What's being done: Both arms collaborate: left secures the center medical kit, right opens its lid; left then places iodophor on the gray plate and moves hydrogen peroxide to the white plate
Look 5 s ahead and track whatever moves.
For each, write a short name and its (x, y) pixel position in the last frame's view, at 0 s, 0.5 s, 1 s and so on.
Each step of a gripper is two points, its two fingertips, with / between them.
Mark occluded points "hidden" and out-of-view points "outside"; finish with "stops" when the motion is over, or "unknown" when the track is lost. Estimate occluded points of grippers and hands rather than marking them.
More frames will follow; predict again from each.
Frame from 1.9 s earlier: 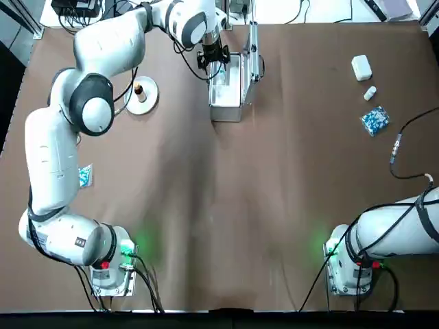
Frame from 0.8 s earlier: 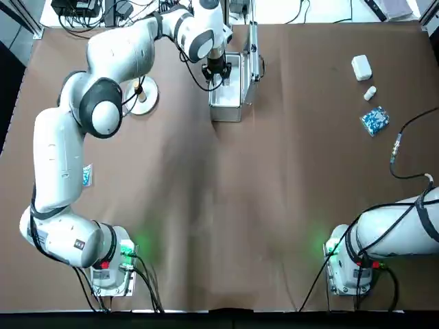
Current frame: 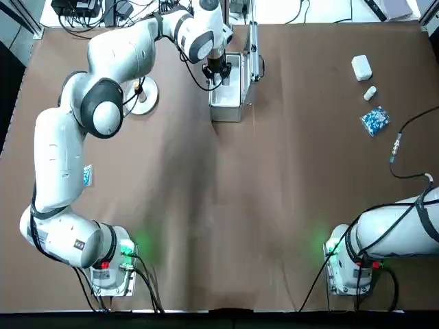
small white hydrogen peroxide bottle: (220, 76) (220, 76) (220, 76) (219, 77) (219, 77) (219, 76) (219, 72) (216, 64) (207, 55) (194, 51) (176, 49)
left gripper: (213, 84)/(223, 83) (214, 85)/(224, 83) (215, 84)/(224, 83) (214, 84)/(223, 83) (214, 84)/(223, 83) (214, 83)/(223, 81) (215, 76)/(223, 75) (213, 68)/(222, 66) (203, 59)/(213, 56) (190, 53)/(199, 50) (172, 51)/(181, 48)

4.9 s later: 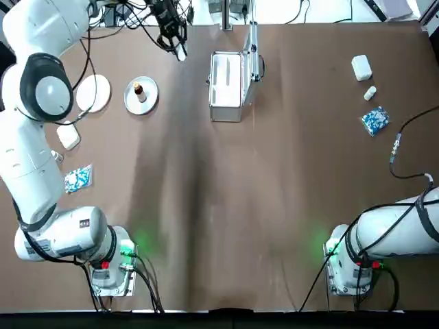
small white hydrogen peroxide bottle: (179, 50) (155, 41) (134, 35) (117, 42) (109, 49) (102, 57) (95, 62) (91, 72) (87, 82) (87, 89) (88, 92)
left gripper: (175, 52)/(185, 49) (151, 46)/(160, 41) (130, 40)/(136, 31) (112, 44)/(117, 35) (105, 51)/(109, 42) (97, 58)/(101, 48) (92, 63)/(94, 53) (88, 73)/(90, 64) (86, 82)/(87, 74) (86, 89)/(87, 80) (87, 92)/(88, 83)

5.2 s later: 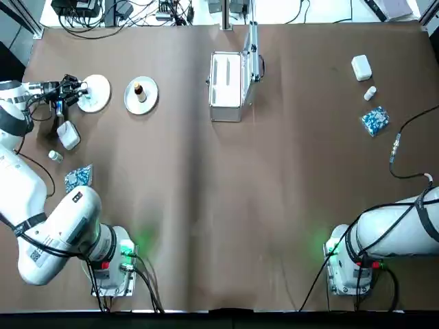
left gripper: (87, 93)/(88, 84) (88, 93)/(88, 84) (85, 95)/(84, 79) (88, 87)/(90, 66) (96, 71)/(104, 51) (105, 60)/(117, 41) (114, 50)/(131, 36) outside outside outside outside

